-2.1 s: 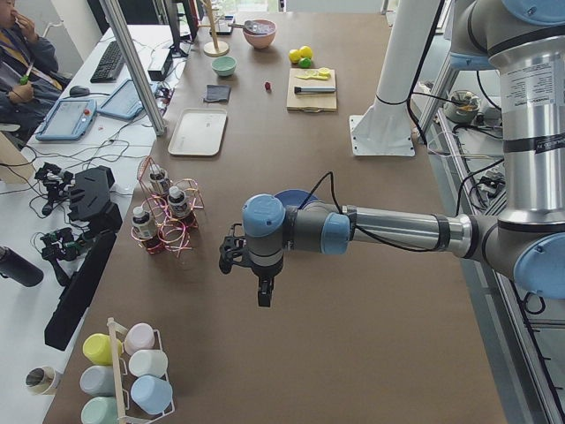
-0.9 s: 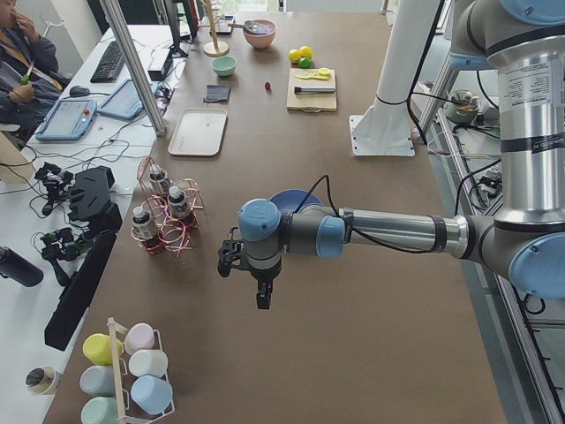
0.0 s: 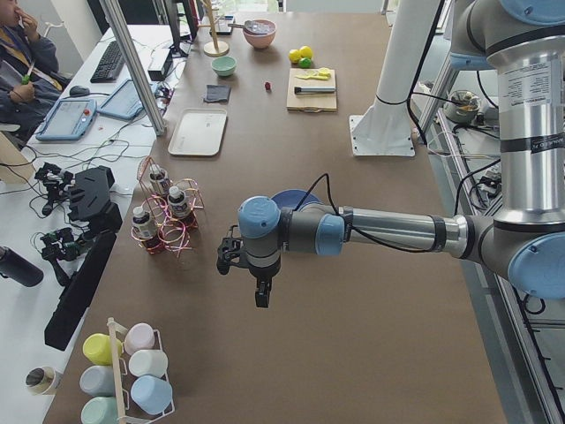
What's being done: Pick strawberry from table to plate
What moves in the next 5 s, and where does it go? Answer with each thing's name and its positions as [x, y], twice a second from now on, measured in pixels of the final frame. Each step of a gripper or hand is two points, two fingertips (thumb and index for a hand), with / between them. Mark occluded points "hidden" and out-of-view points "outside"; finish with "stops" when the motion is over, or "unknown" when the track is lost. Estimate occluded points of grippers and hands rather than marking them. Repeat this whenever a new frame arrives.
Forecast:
blue plate: [295, 215] [295, 215] [295, 215] [295, 215] [295, 215] [288, 192] [279, 160] [275, 137] [278, 126] stops
hand on the left: [29, 84]/[34, 91] [35, 87]/[40, 93] [41, 89]/[47, 95] [45, 93]/[51, 98] [46, 98]/[51, 104] [38, 98]/[42, 103] [25, 95]/[29, 100] [19, 92]/[23, 98] [21, 91]/[25, 97] [31, 93]/[36, 98] outside
hand on the right: [21, 19]/[16, 10] [33, 27]/[29, 21] [44, 34]/[41, 32] [53, 43]/[50, 44] [58, 53]/[54, 56] [46, 50]/[42, 50] [28, 40]/[24, 36] [20, 34]/[16, 28] [26, 34]/[22, 28] [41, 44]/[38, 45] [47, 55]/[44, 61]
robot's left gripper: [265, 303]/[269, 272] [264, 297]/[269, 267] [266, 269]/[271, 245] [275, 252]/[281, 232] [282, 245]/[287, 230] [286, 233]/[287, 233] [277, 189]/[276, 189] [279, 149]/[279, 148] [286, 141]/[286, 140] stops
robot's right gripper: [281, 12]/[279, 6] [279, 21]/[276, 15] [277, 24]/[274, 19] [276, 26]/[273, 20] [277, 27]/[273, 21] [276, 26]/[273, 21] [271, 30]/[269, 25] [266, 52]/[265, 46] [263, 79]/[263, 72] [267, 90]/[266, 82] [268, 92]/[267, 85]

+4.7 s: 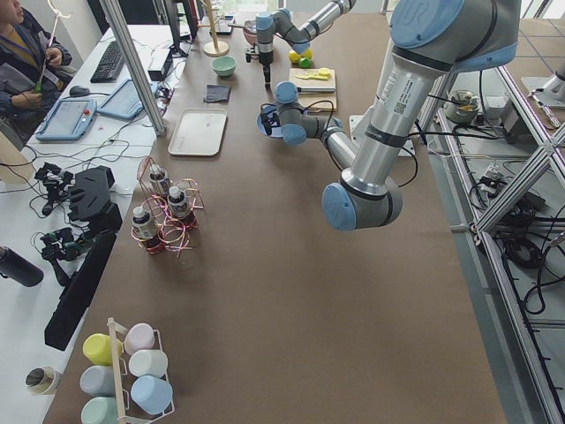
red strawberry: [267, 87] [267, 87] [263, 85] [258, 84] [269, 98] [279, 113] [287, 123] stops
hand on the left: [37, 94]/[41, 99] outside outside outside outside outside [50, 66]/[50, 73] [57, 52]/[61, 59] stops
hand on the right: [49, 50]/[46, 56] [46, 58]/[43, 66] [44, 62]/[41, 71] [46, 60]/[44, 68] [63, 38]/[61, 46] [79, 17]/[79, 23] [84, 15]/[83, 21] [60, 62]/[54, 68] [57, 69]/[51, 75] stops
robot's left gripper: [289, 139]/[288, 138] [289, 141]/[288, 140] [290, 144]/[290, 143] [292, 149]/[291, 145] [285, 152]/[280, 137] [270, 158]/[267, 140] [267, 161]/[264, 142] [267, 162]/[264, 143] [265, 161]/[263, 141] [260, 177]/[263, 157] [252, 222]/[259, 200]
robot's right gripper: [268, 91]/[267, 84] [268, 91]/[268, 87] [262, 87]/[262, 84] [258, 87]/[258, 84] [267, 102]/[267, 99] [281, 120]/[281, 118] [287, 129]/[287, 126] [288, 131]/[288, 126] [279, 121]/[279, 112] [262, 86]/[261, 79] [263, 53]/[260, 47]

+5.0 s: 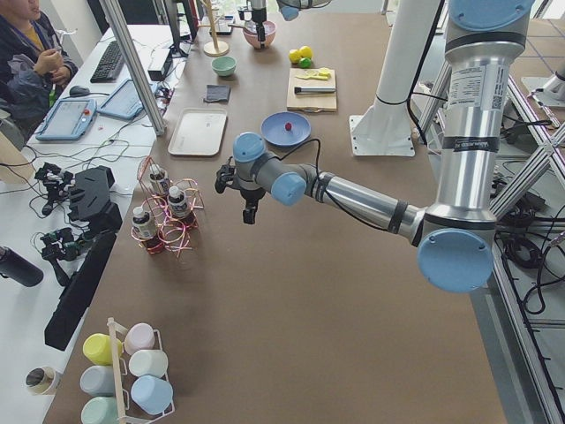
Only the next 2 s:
hand on the left: [56, 50]/[62, 57] [59, 62]/[65, 68] [62, 74]/[69, 78] [59, 80]/[65, 85] [54, 84]/[59, 90]
robot's left gripper: [252, 222]/[259, 200] [256, 265]/[264, 239] [258, 284]/[264, 256] stops
robot's right gripper: [263, 53]/[260, 47] [273, 28]/[269, 22] [277, 22]/[274, 15] stops

